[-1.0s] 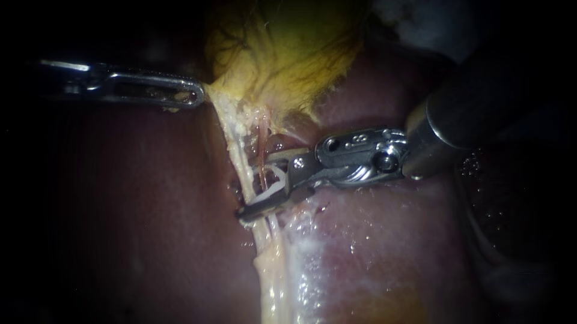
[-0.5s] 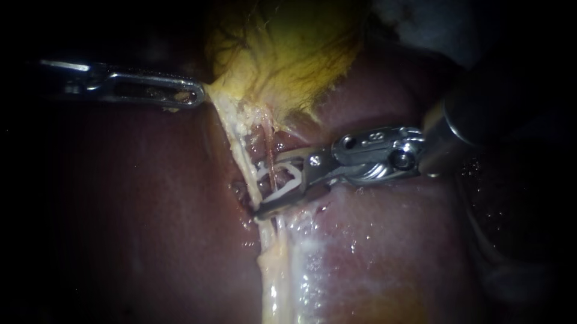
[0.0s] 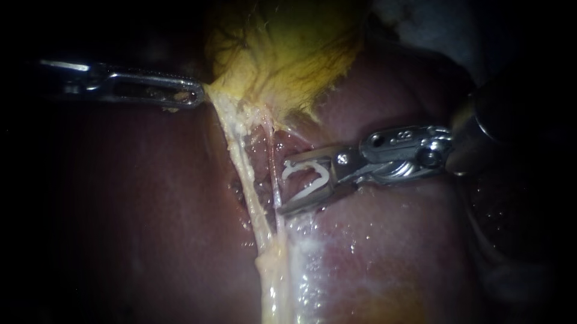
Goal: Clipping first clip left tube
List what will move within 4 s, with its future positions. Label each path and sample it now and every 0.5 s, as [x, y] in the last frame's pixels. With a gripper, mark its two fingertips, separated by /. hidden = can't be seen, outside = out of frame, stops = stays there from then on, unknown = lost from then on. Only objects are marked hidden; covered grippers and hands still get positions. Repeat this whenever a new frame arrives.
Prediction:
white surgical clip: [305, 179] [298, 187] [292, 195] [289, 202] [288, 205] [279, 214] [265, 228] [262, 230] [261, 230]
right gripper: [284, 163]/[279, 212] [274, 174]/[276, 223] [264, 186]/[272, 234] [260, 195]/[271, 239] [259, 201]/[274, 241] [249, 210]/[267, 249] [232, 223]/[255, 263] [228, 232]/[244, 260] [226, 239]/[234, 253]

